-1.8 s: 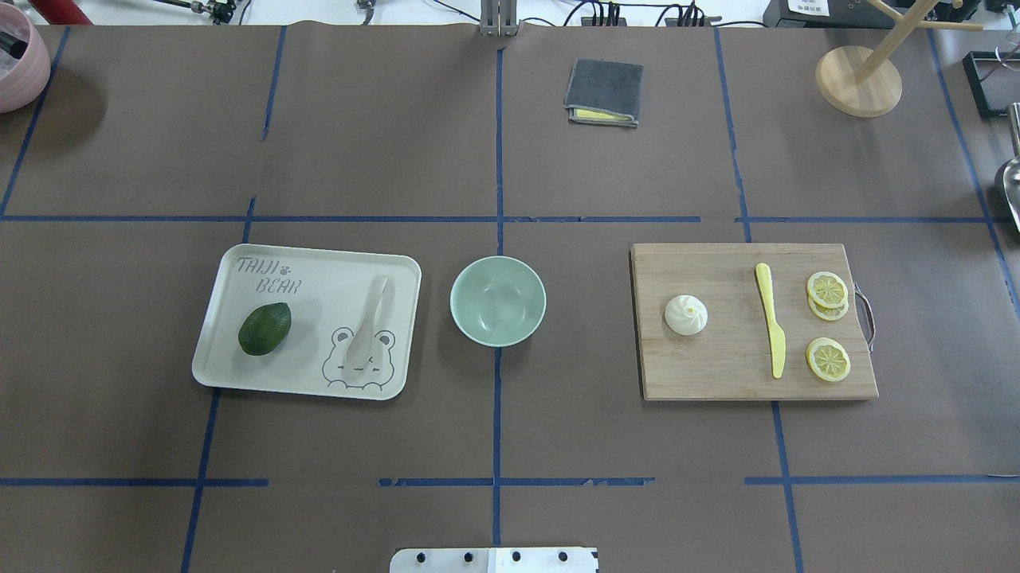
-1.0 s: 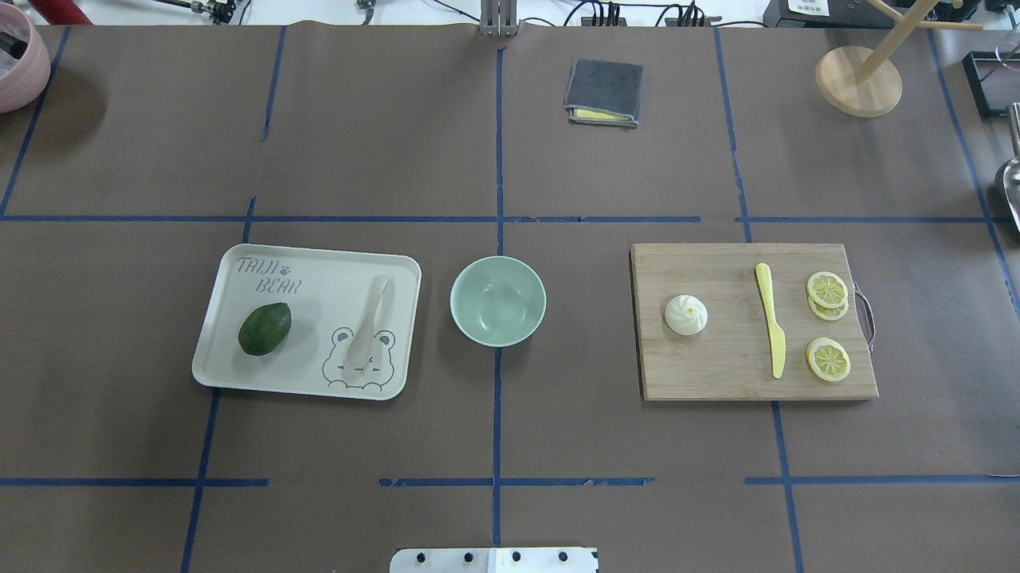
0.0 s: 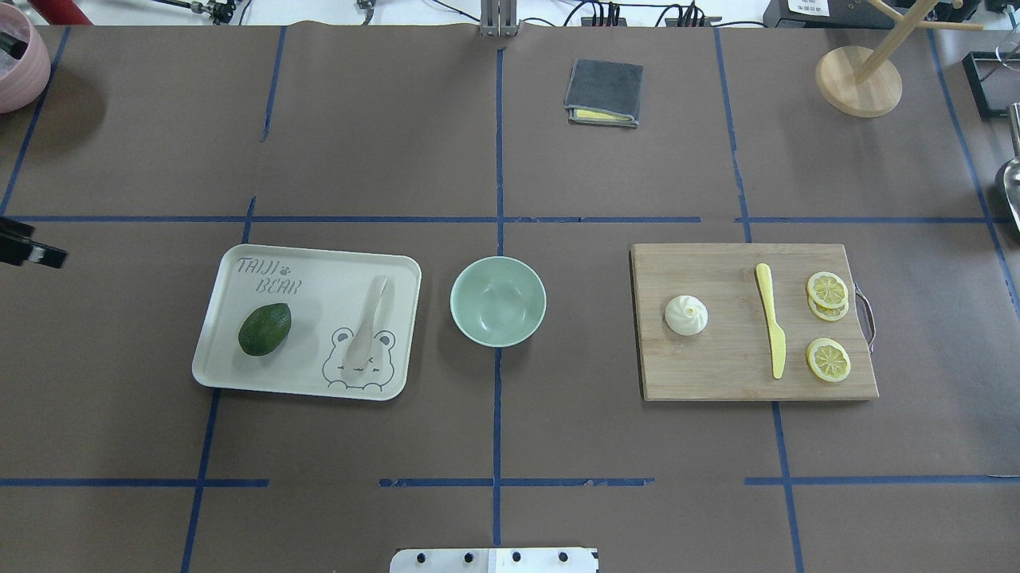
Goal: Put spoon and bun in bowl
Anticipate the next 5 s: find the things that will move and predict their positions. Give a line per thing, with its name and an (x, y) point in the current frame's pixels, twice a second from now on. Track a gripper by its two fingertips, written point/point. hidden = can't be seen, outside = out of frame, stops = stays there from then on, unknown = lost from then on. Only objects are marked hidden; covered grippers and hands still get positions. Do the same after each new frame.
white ceramic spoon: (367, 326) (367, 326) (367, 326) (367, 326) (367, 326) (367, 326) (367, 325) (403, 314) (460, 301) (508, 293) (508, 293)
robot's left gripper: (30, 236)/(60, 261) (233, 269)/(272, 284) (325, 287)/(375, 300) (348, 286)/(397, 302) (356, 280)/(394, 293) (363, 289)/(389, 298) (371, 297)/(388, 304) (393, 291)/(404, 294) (489, 267)/(501, 271) (502, 268)/(529, 278) (473, 240)/(524, 258)

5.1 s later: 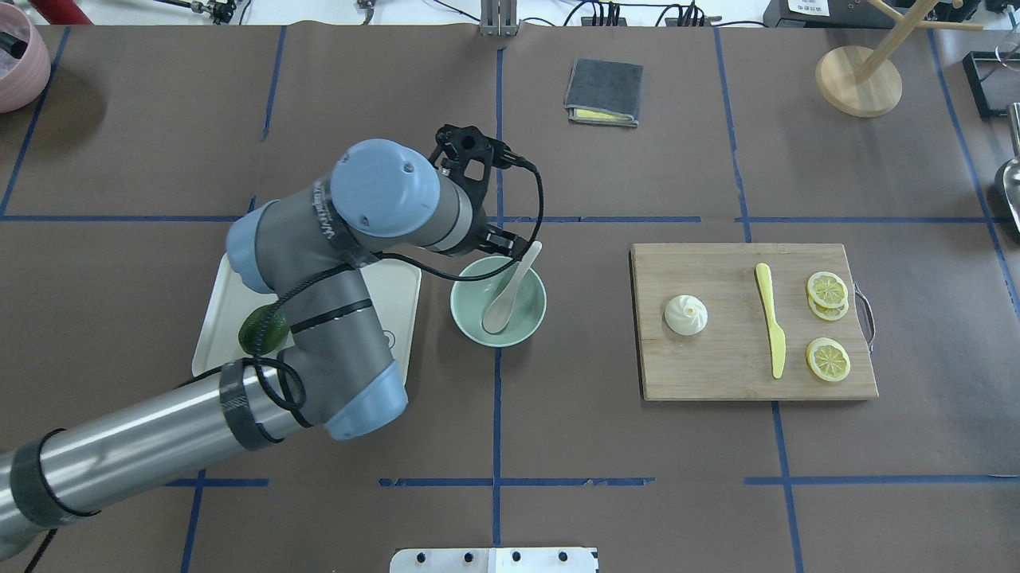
white steamed bun: (685, 315) (685, 315) (685, 315) (685, 315) (685, 315) (685, 315) (685, 315) (665, 303) (603, 287) (515, 288) (484, 322)
robot's left gripper: (456, 229)/(506, 248) (316, 189)/(364, 217) (253, 180)/(301, 209) (242, 180)/(291, 209) (241, 180)/(290, 209) (239, 180)/(290, 209) (232, 180)/(284, 211) (231, 182)/(282, 212) (218, 186)/(270, 217) (204, 192)/(260, 224) (203, 193)/(259, 224)
robot's right gripper: outside (846, 276)/(899, 268) (710, 297)/(765, 295) (675, 308)/(731, 304) (665, 311)/(723, 307) (663, 323)/(716, 319) (673, 325)/(697, 323) (669, 316)/(678, 315) (601, 291)/(609, 291) (506, 285)/(523, 288) (479, 289)/(523, 298)

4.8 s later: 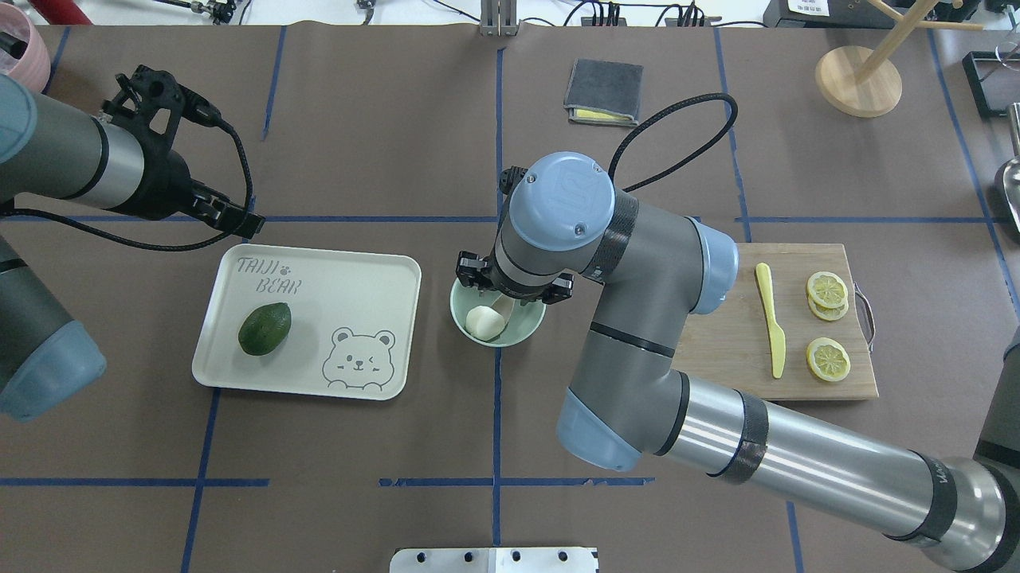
robot's left gripper: (204, 193)/(260, 224) (159, 192)/(216, 223) outside/(15, 217) outside outside outside outside outside outside outside outside
robot's right gripper: (483, 290)/(520, 298) (513, 279)/(575, 293) (704, 277)/(768, 284) (912, 264)/(976, 254) outside outside stops

